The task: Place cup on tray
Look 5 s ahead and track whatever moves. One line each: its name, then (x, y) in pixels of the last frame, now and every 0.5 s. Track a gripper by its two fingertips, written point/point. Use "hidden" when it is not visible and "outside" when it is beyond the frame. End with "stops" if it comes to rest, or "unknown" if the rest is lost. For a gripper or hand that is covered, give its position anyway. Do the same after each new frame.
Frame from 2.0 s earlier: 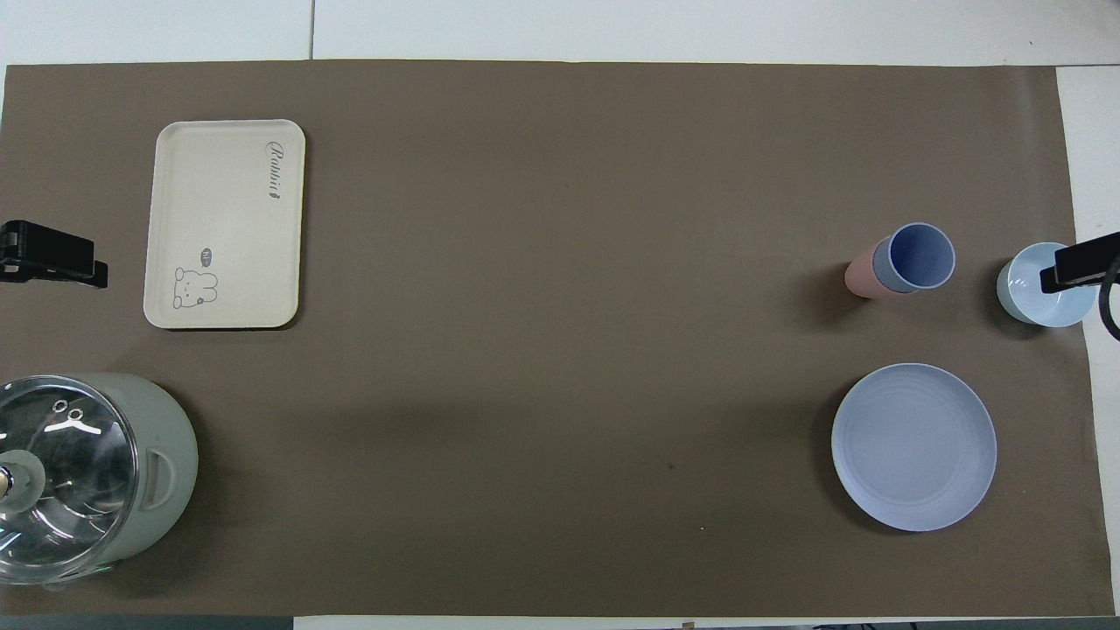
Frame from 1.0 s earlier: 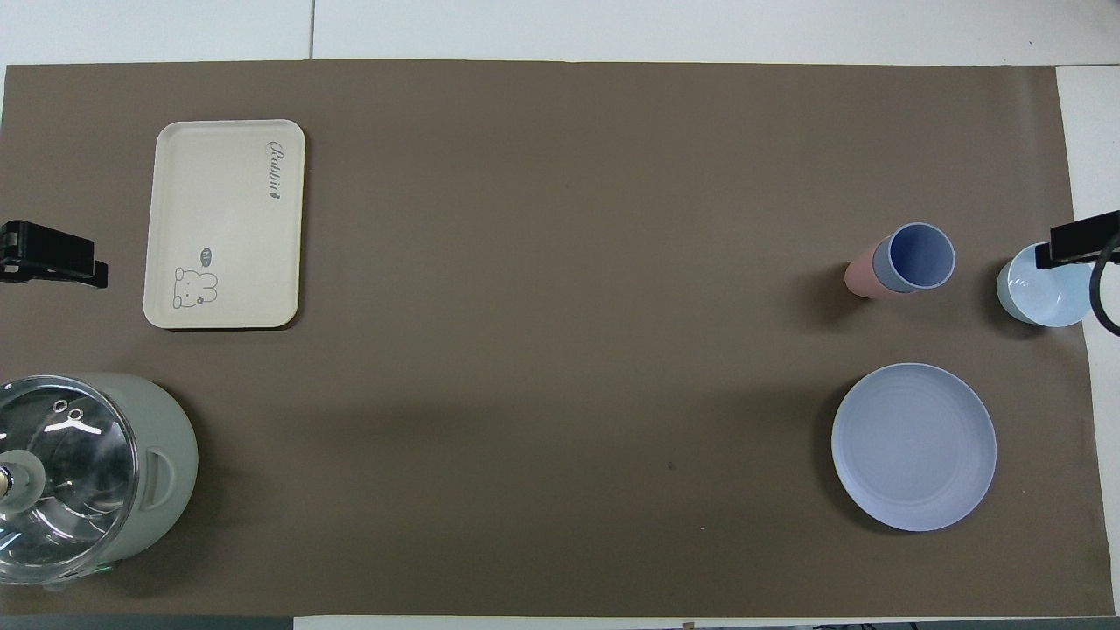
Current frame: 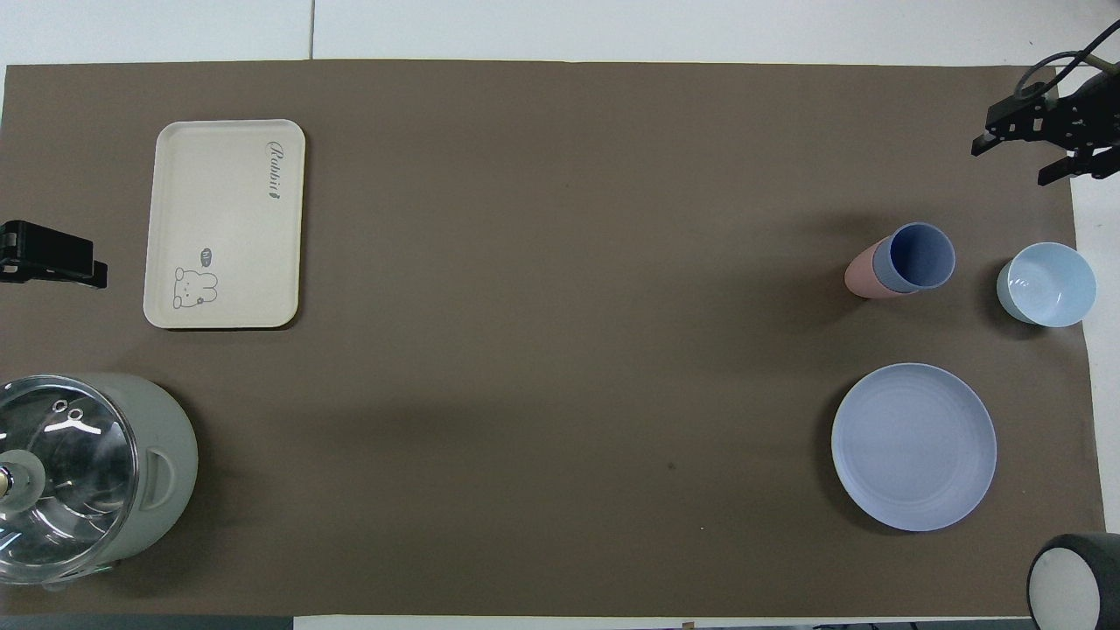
blue cup: (907, 261) (907, 261) (907, 261) (906, 261) (905, 266) (899, 273) (895, 244) (754, 219) (587, 228) (450, 274) (437, 277)
pink cup: (889, 268) (889, 268) (889, 268) (889, 268) (887, 273) (882, 274) (869, 249) (738, 229) (584, 240) (459, 283) (448, 286)
robot's left gripper: (93, 275)/outside (74, 278)/outside (51, 284)/outside (50, 284)/outside (54, 286)/outside (132, 237)/(41, 247) (109, 218)/(12, 231) (137, 218)/(48, 241) (191, 222)/(106, 252) (371, 222)/(288, 276) (409, 251)/(331, 300)
robot's right gripper: (1039, 175)/(976, 147) (983, 207)/(936, 159) (935, 258)/(895, 208) (916, 292)/(879, 240) (896, 306)/(864, 252) (875, 303)/(854, 257) (861, 281)/(846, 227) (743, 270)/(732, 213) (565, 281)/(565, 220) (441, 327)/(453, 266) (439, 325)/(453, 264)

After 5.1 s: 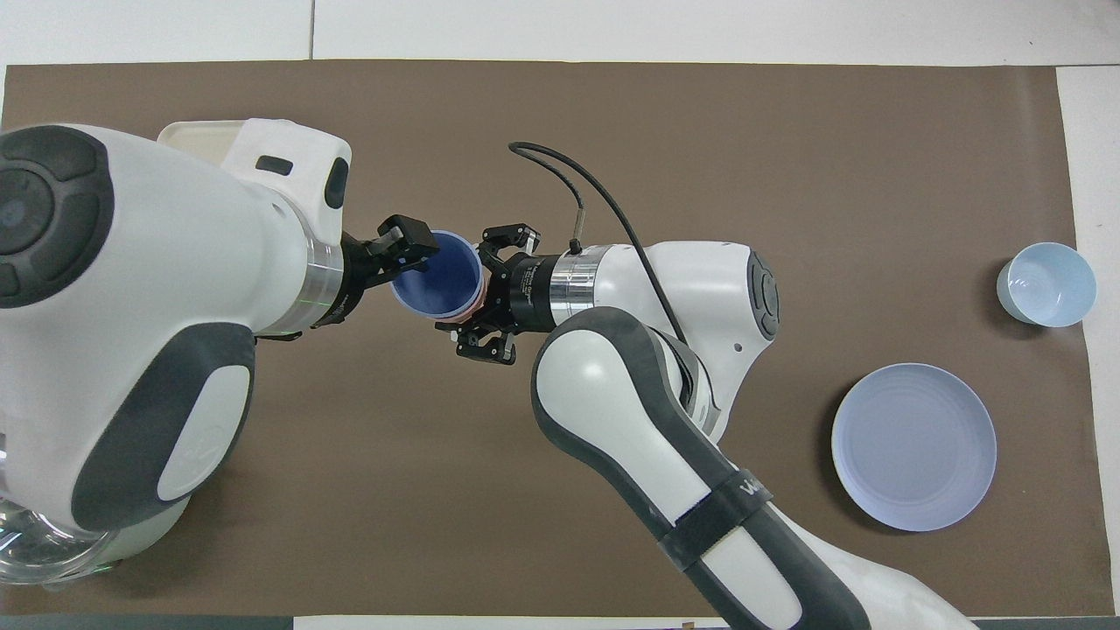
blue cup: (437, 277) (437, 276) (424, 270) (311, 232) (224, 208) (206, 212) stops
pink cup: (448, 285) (448, 285) (448, 284) (468, 265) (584, 233) (766, 217) (884, 245) (895, 261) (902, 259) stops
robot's left gripper: (414, 259)/(337, 307) (418, 286)/(385, 306) (397, 290)/(394, 292) (305, 262)/(301, 265) (141, 215)/(138, 217) (164, 227)/(161, 229) (169, 223)/(166, 224) (184, 213)/(158, 224) (151, 194)/(74, 204) (98, 266)/(3, 265) (107, 258)/(14, 254)
robot's right gripper: (439, 325)/(453, 264) (439, 324)/(453, 264) (438, 324)/(453, 264) (443, 319)/(458, 259) (542, 261)/(555, 204) (757, 256)/(754, 198) (882, 280)/(871, 225) (879, 296)/(859, 249) (894, 291)/(873, 246) (896, 293)/(876, 248) (910, 298)/(886, 241)

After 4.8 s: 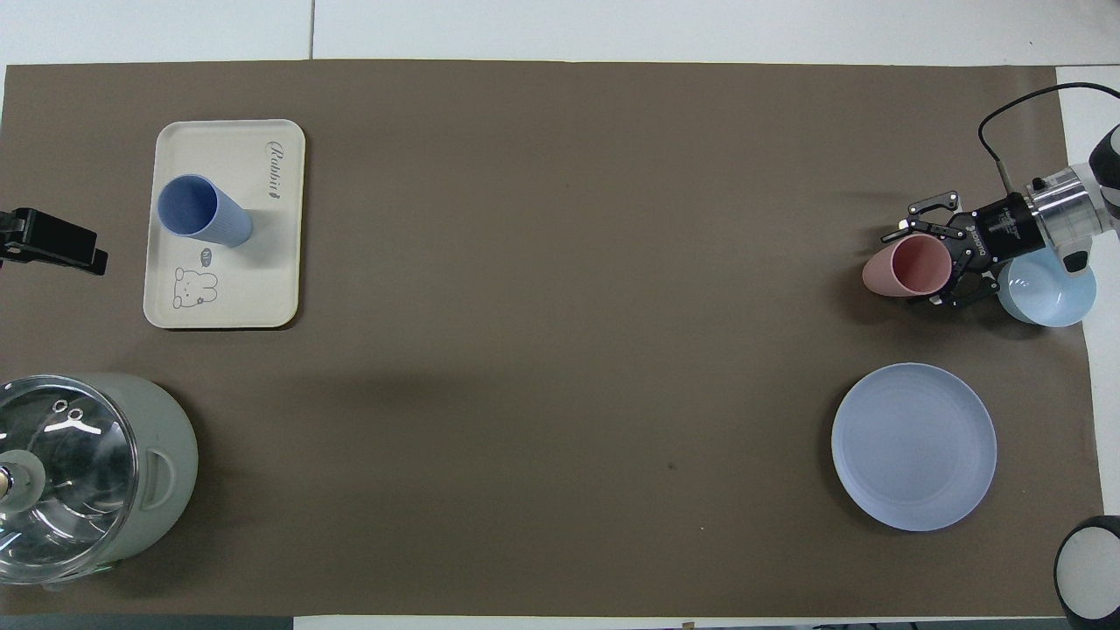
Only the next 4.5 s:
robot's right gripper: (904, 299)/(880, 243) (958, 295)/(932, 236) (1027, 262)/(990, 195) (1061, 276)/(988, 220) outside/(1057, 303) outside/(1053, 339) (1109, 311)/(1007, 314) (1096, 306)/(995, 310) (1099, 296)/(998, 300) (1110, 293)/(1007, 297)

